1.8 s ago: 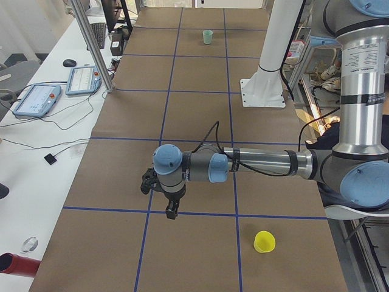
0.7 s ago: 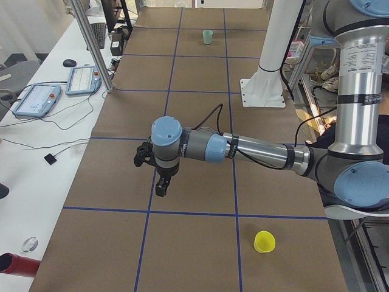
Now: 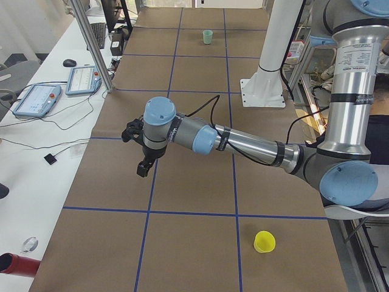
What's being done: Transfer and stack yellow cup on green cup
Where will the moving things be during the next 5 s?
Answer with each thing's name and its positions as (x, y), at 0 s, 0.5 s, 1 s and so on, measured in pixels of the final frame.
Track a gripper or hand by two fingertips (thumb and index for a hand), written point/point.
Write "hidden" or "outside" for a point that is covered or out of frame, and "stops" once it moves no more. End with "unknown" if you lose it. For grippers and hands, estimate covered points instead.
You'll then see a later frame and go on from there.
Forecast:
robot's left gripper: (145, 174)/(158, 157) (143, 165)/(155, 147) (138, 153)/(144, 136) (138, 156)/(137, 142) (150, 166)/(140, 158) (170, 176)/(152, 174) (193, 188)/(171, 193) (217, 192)/(196, 204) (235, 192)/(219, 209) (241, 197)/(228, 215) (245, 208)/(233, 226)

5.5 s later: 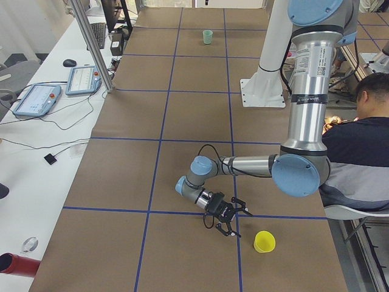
yellow cup: (264, 242) (264, 242) (265, 243) (266, 245) (266, 246) (265, 245) (255, 247) (239, 250) (208, 255) (181, 253) (162, 246)
robot's left gripper: (252, 217)/(242, 236) (260, 223)/(251, 243) (263, 230)/(255, 250) (268, 239)/(262, 260) (270, 239)/(265, 261) (271, 241)/(266, 257) (266, 236)/(259, 251) (250, 250)/(237, 262) (219, 260)/(203, 265) (188, 260)/(172, 259) (170, 259)/(157, 252)

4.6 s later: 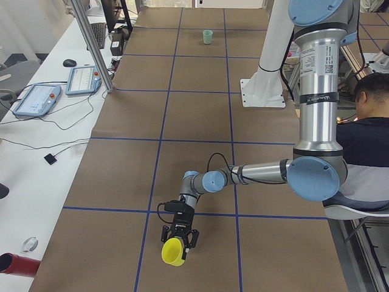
yellow cup: (173, 252) (158, 243) (148, 207) (145, 169) (160, 136) (175, 103) (187, 77) (189, 72) (191, 68) stops
robot's left gripper: (181, 260)/(166, 257) (164, 255)/(153, 246) (146, 221)/(142, 209) (139, 173)/(141, 161) (152, 124)/(160, 116) (172, 96)/(182, 91) (186, 77)/(197, 75) (187, 72)/(198, 70) (187, 71)/(198, 70) (187, 69)/(198, 69) (185, 68)/(196, 70)
robot's right gripper: (200, 5)/outside (200, 5)/outside (200, 5)/outside (200, 5)/(199, 0) (200, 5)/(198, 0) (196, 4)/(194, 1) (193, 3)/(191, 2) (186, 6)/(184, 6) (181, 14)/(180, 15) (183, 29)/(183, 29) (191, 46)/(191, 46)

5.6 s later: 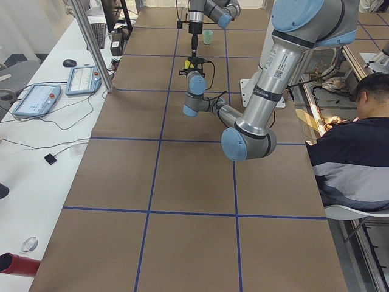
human hand on the left: outside outside outside outside outside outside outside outside (333, 129)/(329, 125) (340, 130)/(336, 126) (341, 130)/(338, 126)
robot's right gripper: (193, 58)/(194, 56) (190, 61)/(191, 59) (186, 64)/(188, 61) (186, 67)/(187, 63) (189, 62)/(189, 60) (189, 62)/(190, 58) (189, 66)/(191, 60) (191, 70)/(192, 63) (193, 71)/(193, 67) stops

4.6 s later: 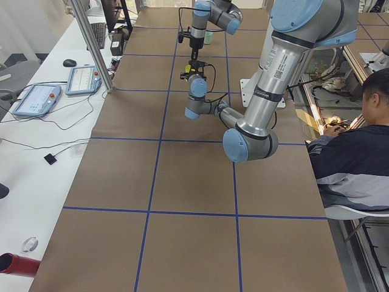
yellow cup: (190, 69) (187, 64) (183, 58) (177, 47) (171, 36) (171, 33) (171, 30) (178, 27) (184, 23) (191, 21) (201, 24)
robot's left gripper: (186, 73)/(197, 75) (184, 73)/(199, 75) (183, 75)/(197, 77) (173, 78)/(187, 79) (154, 94)/(168, 94) (133, 128)/(147, 126) (124, 166)/(139, 158) (124, 197)/(136, 182) (140, 209)/(149, 190) (151, 214)/(157, 194) (152, 215)/(158, 195)
robot's right gripper: (192, 69)/(192, 69) (192, 68)/(192, 68) (186, 56)/(186, 56) (174, 40)/(174, 40) (171, 32)/(171, 32) (171, 28)/(171, 28) (171, 26)/(171, 25) (174, 22)/(174, 21) (179, 18)/(179, 18) (192, 16)/(192, 16) (202, 19)/(202, 18)

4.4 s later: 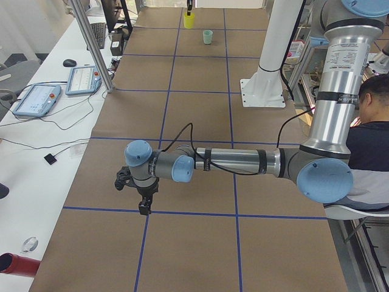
yellow cup: (189, 21) (198, 24) (207, 26) (207, 29) (207, 31) (207, 34) stops
robot's left gripper: (149, 213)/(156, 193) (152, 215)/(158, 195) (152, 214)/(158, 194) (152, 214)/(158, 194) (151, 213)/(158, 193) (151, 212)/(158, 192) (155, 215)/(161, 195) (161, 219)/(167, 198) (181, 222)/(185, 200) (187, 218)/(191, 197) (185, 217)/(190, 196)
robot's right gripper: (189, 17)/(189, 16) (200, 17)/(200, 17) (205, 23)/(205, 23) (207, 23)/(207, 23) (206, 23)/(206, 23) (205, 23)/(204, 21) (198, 17)/(198, 13) (197, 6)/(195, 1) (199, 6)/(198, 0) stops

